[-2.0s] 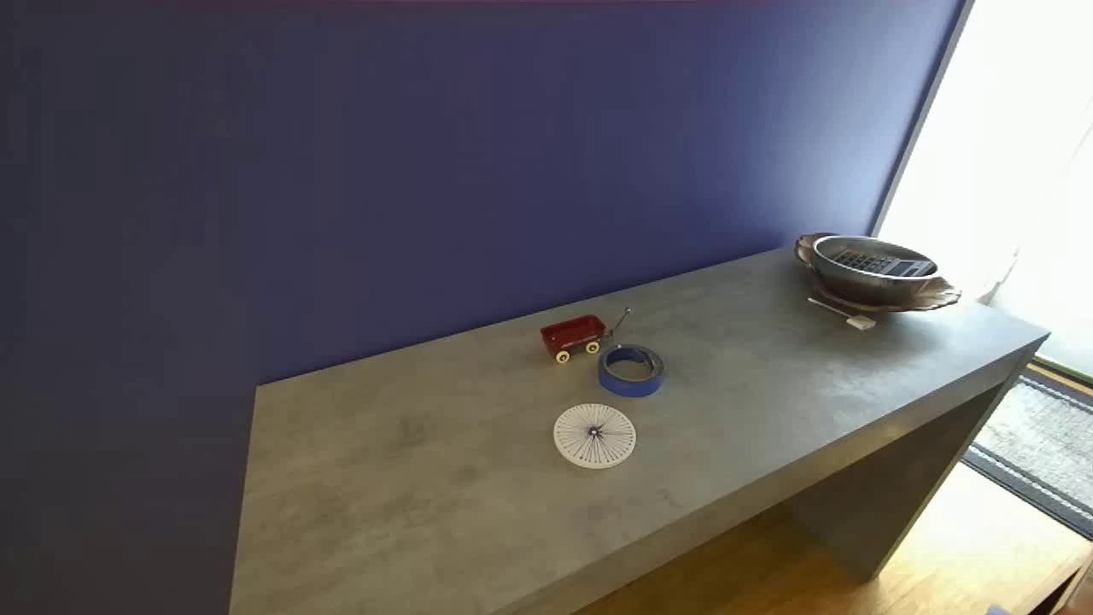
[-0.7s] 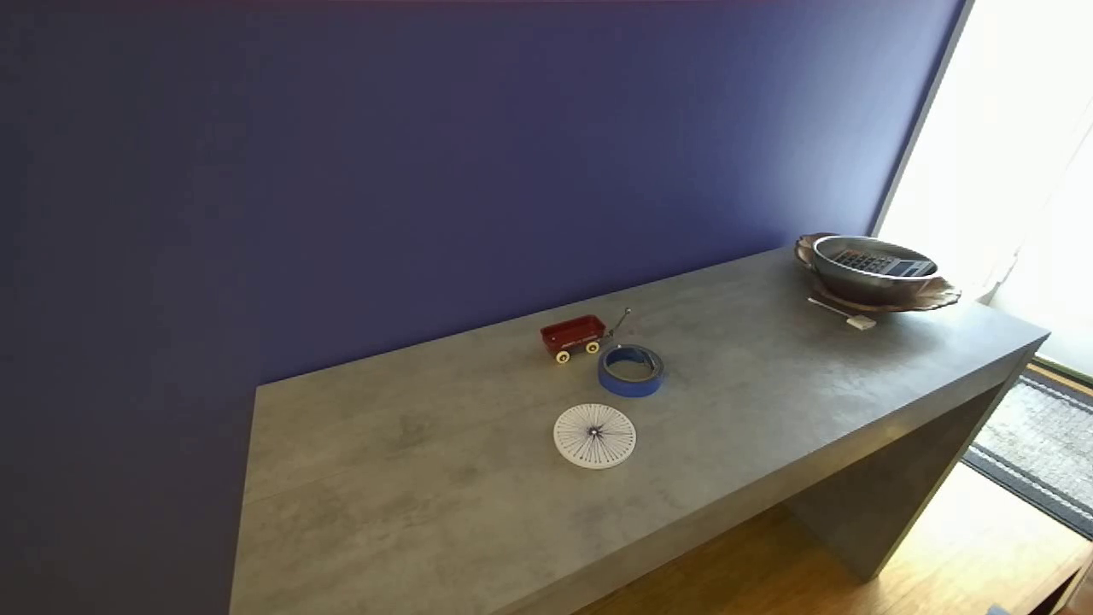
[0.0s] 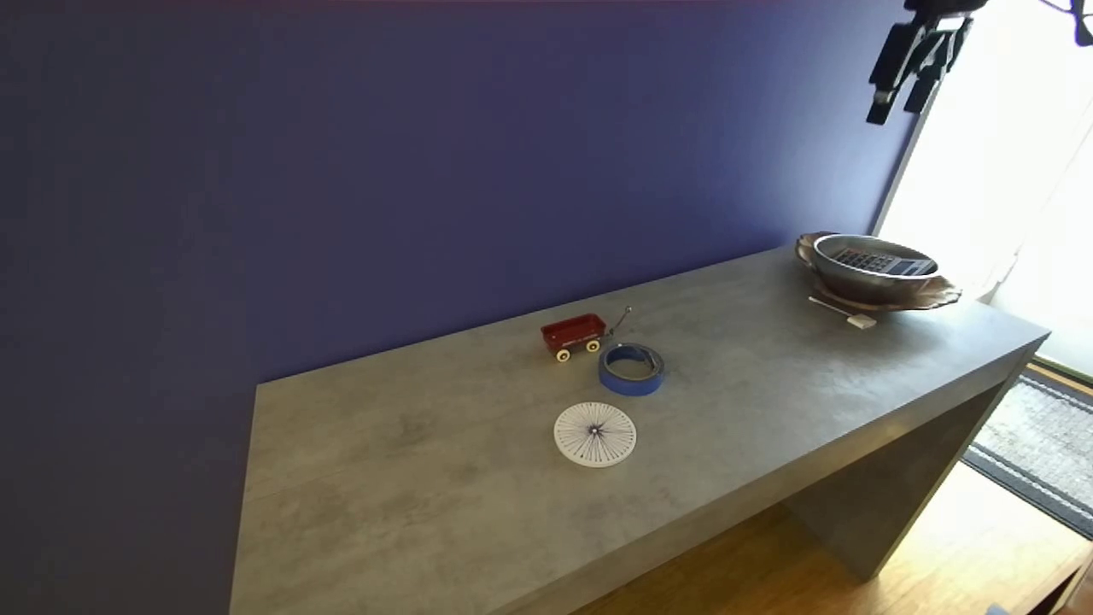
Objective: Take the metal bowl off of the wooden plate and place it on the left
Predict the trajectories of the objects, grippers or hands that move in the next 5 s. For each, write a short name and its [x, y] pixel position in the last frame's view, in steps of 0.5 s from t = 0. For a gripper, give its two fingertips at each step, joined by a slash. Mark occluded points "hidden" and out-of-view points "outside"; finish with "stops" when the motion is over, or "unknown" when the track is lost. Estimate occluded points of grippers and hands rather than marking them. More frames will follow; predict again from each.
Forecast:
gripper: [911, 113]/[876, 124] [985, 190]/[935, 197] [986, 193]/[945, 201] [963, 215]/[943, 214] [948, 225]/[930, 222] [949, 245]/[941, 237] [924, 240]/[914, 228] [906, 238]/[893, 232] [894, 255]/[887, 253] [885, 264]/[884, 263] [884, 264]/[882, 263]

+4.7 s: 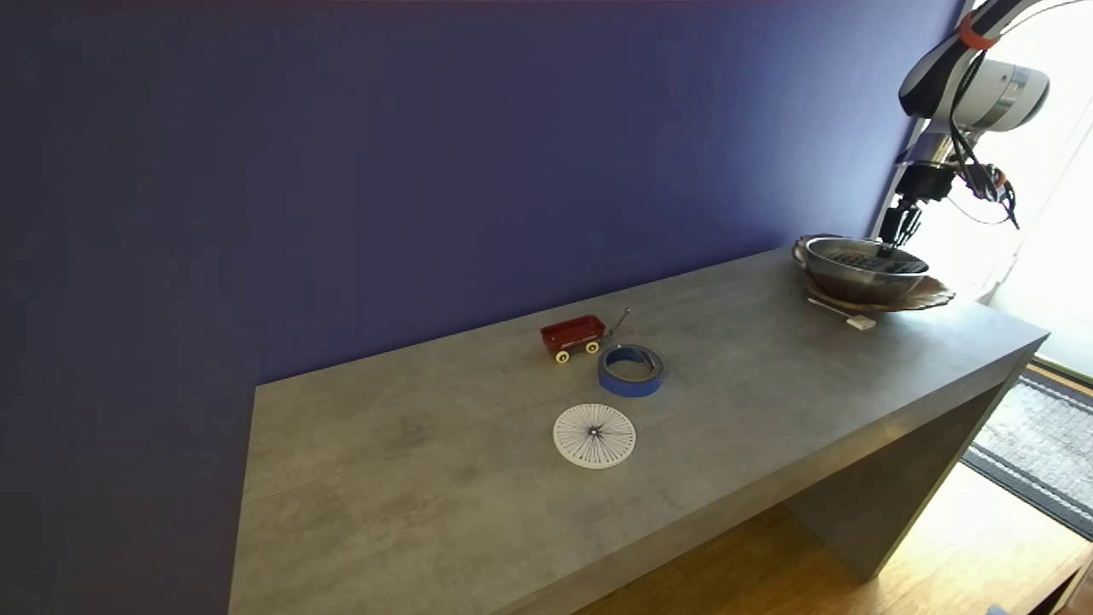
metal bowl: [866, 270] [887, 253] [904, 239] [908, 241] [906, 258] [885, 267] [828, 283] [785, 298] [729, 333] [643, 370] [597, 381]
grey calculator: [871, 266] hidden hidden [910, 235] [910, 252] [887, 261] [830, 277] [787, 293] [731, 330] [648, 370] [604, 380]
gripper: [883, 264]/[882, 263] [894, 264]/[893, 263] [929, 231]/[927, 230] [937, 234]/[935, 233] [938, 246]/[936, 245] [916, 251]/[913, 251] [835, 267]/[834, 267] [792, 269]/[791, 270] [762, 304]/[760, 305] [678, 335]/[675, 335] [647, 356]/[644, 357]

